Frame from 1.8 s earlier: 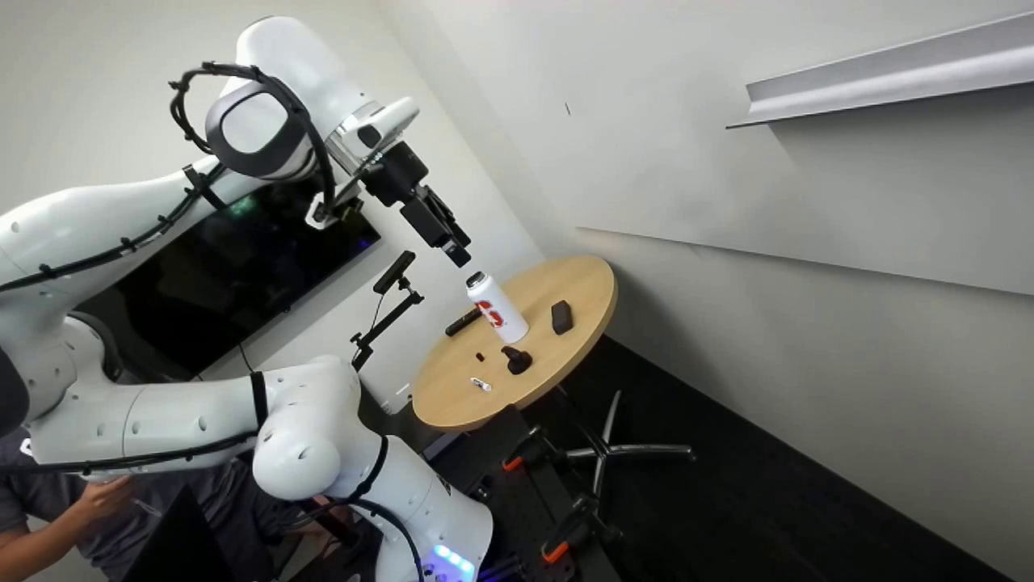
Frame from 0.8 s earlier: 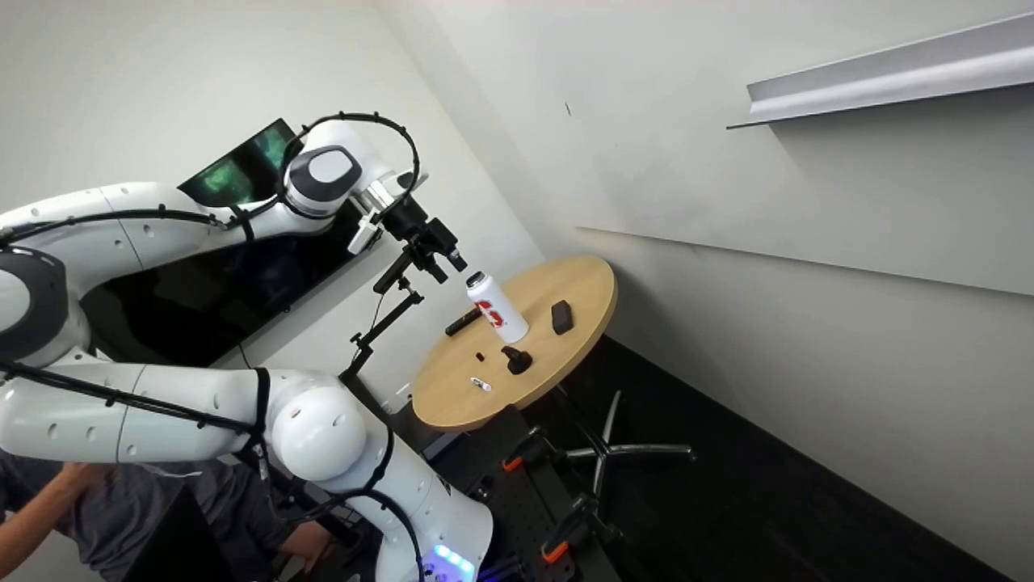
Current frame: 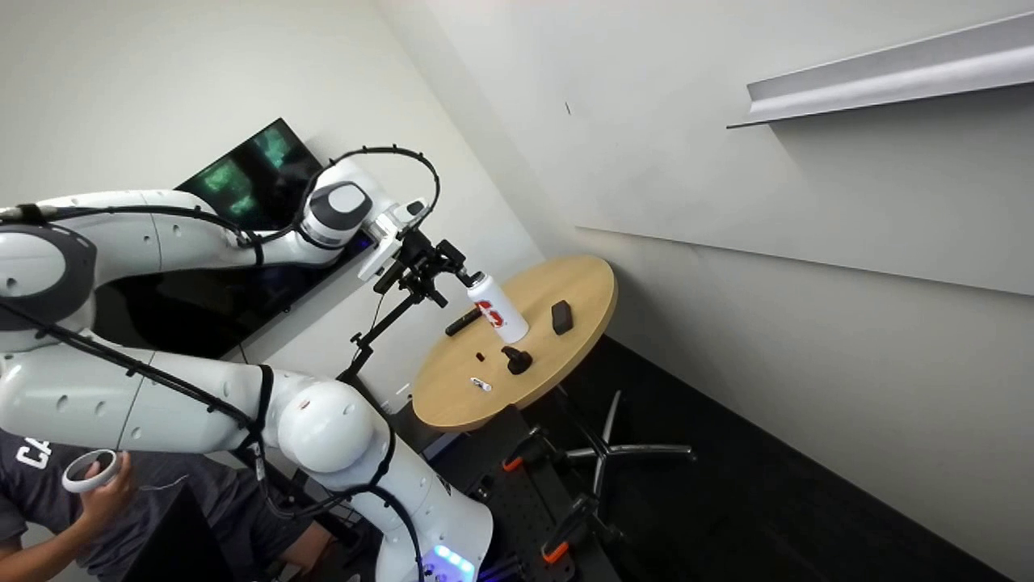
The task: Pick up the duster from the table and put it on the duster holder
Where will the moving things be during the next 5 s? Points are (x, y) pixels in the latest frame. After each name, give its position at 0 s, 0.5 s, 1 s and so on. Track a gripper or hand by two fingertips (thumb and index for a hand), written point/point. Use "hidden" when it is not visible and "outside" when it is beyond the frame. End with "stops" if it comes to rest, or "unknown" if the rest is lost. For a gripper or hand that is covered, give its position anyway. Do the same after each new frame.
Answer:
human hand holding controller: (97, 467)/(126, 456) (74, 472)/(105, 465) (62, 477)/(94, 474) (115, 478)/(145, 475) (168, 479)/(197, 476) (211, 482)/(238, 479) (217, 489)/(243, 488) (222, 497)/(247, 498) (223, 502)/(247, 504) (209, 500)/(232, 503) (71, 532)/(99, 534)
gripper: (471, 284)/(447, 303) (489, 298)/(465, 322) (499, 307)/(476, 331) (498, 306)/(475, 330) (506, 300)/(483, 324) (533, 299)/(508, 320) (550, 297)/(527, 316) (564, 300)/(540, 318) (573, 309)/(548, 324) (571, 317)/(556, 326) (566, 317)/(551, 326)

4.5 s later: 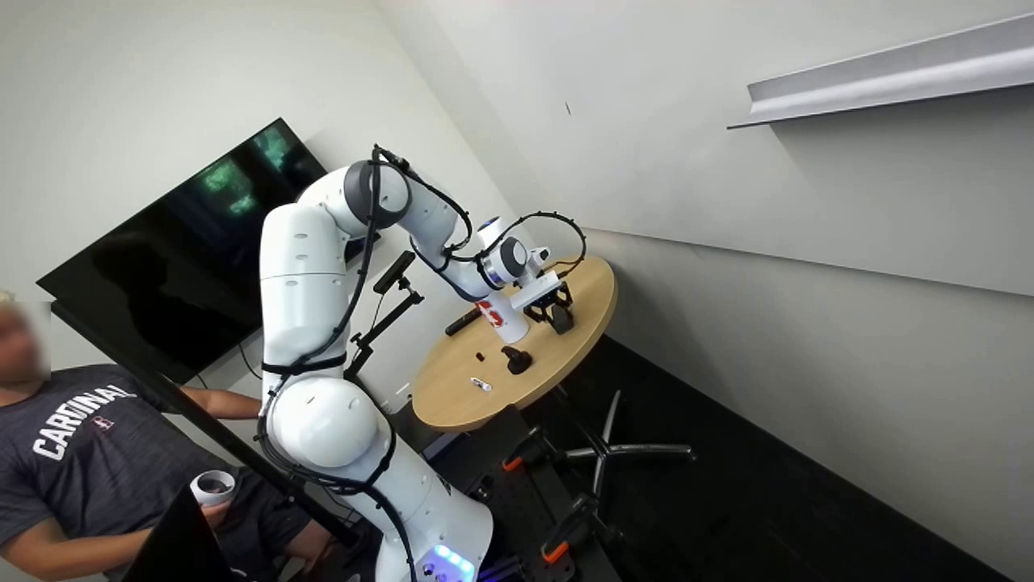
black rectangular duster: (561, 317) (557, 319) (549, 320) (559, 318) (569, 315) (583, 289) (586, 281) (592, 235) (585, 191) (580, 151) (607, 113)
human hand holding controller: (208, 500)/(231, 503) (68, 531)/(95, 533) (16, 525)/(44, 530) (13, 538)/(42, 545) (10, 551)/(40, 559) (12, 545)/(38, 546) (86, 479)/(115, 474) (37, 485)/(64, 488) (29, 477)/(58, 480) (72, 457)/(105, 452) (98, 451)/(129, 448)
gripper: (571, 317)/(556, 326) (565, 317)/(551, 326) (553, 323)/(541, 332) (538, 327)/(528, 337) (568, 325)/(559, 328) (581, 301)/(574, 297) (583, 297)/(577, 291) (594, 259)/(591, 249) (583, 209)/(583, 193) (576, 193)/(576, 176) (572, 161)/(569, 149)

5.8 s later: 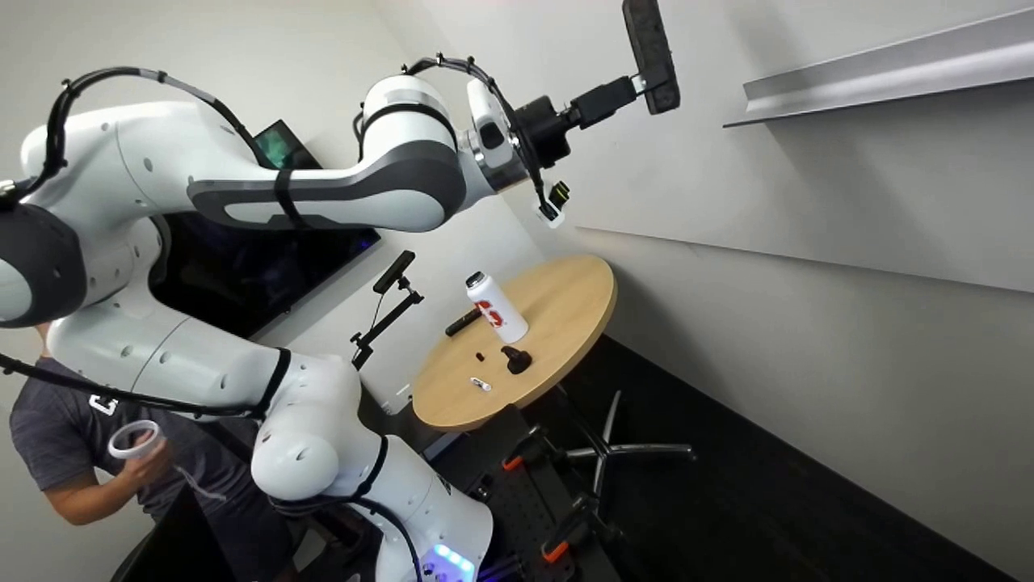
black rectangular duster: (651, 52) (640, 42) (653, 37) (701, 42) (763, 69) (759, 37) (761, 20) (774, 25) (783, 36) (802, 50) (803, 50)
human hand holding controller: (141, 441)/(166, 443) (129, 454)/(156, 448) (129, 483)/(160, 477) (123, 507)/(155, 502) (129, 514)/(162, 508) outside outside outside outside outside (42, 419)/(74, 424)
gripper: (665, 76)/(656, 82) (661, 70)/(652, 80) (653, 50)/(641, 66) (708, 51)/(691, 71) (778, 91)/(749, 105) (789, 80)/(754, 95) (770, 21)/(735, 47) (793, 37)/(762, 58) (797, 47)/(766, 66) (796, 45)/(746, 78) outside/(695, 37)

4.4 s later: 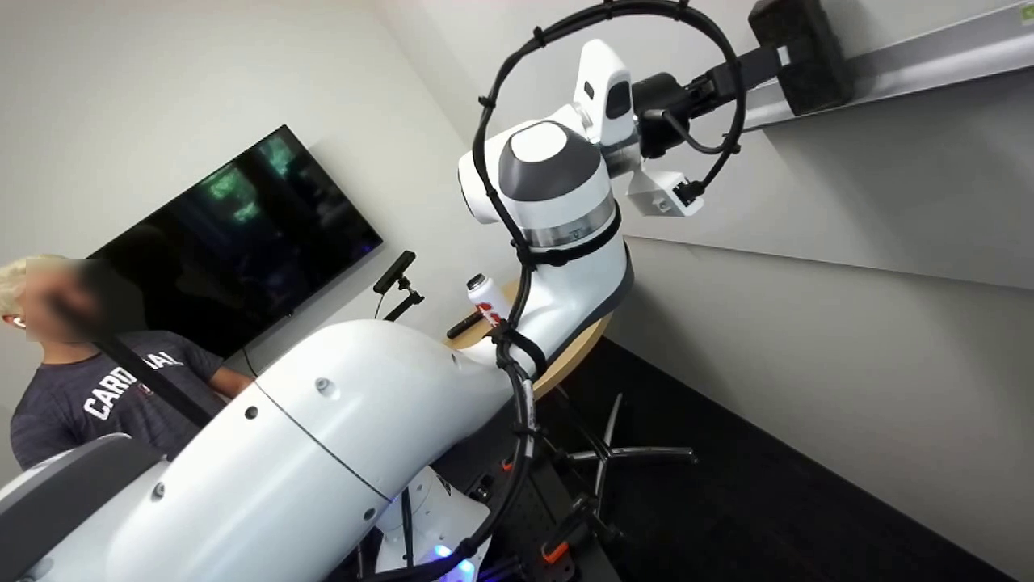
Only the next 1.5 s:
human hand holding controller: outside (42, 419)/(74, 424) outside (116, 357)/(141, 362)
gripper: (799, 48)/(748, 79) (751, 2)/(713, 46) outside/(608, 37) (542, 8)/(554, 65)

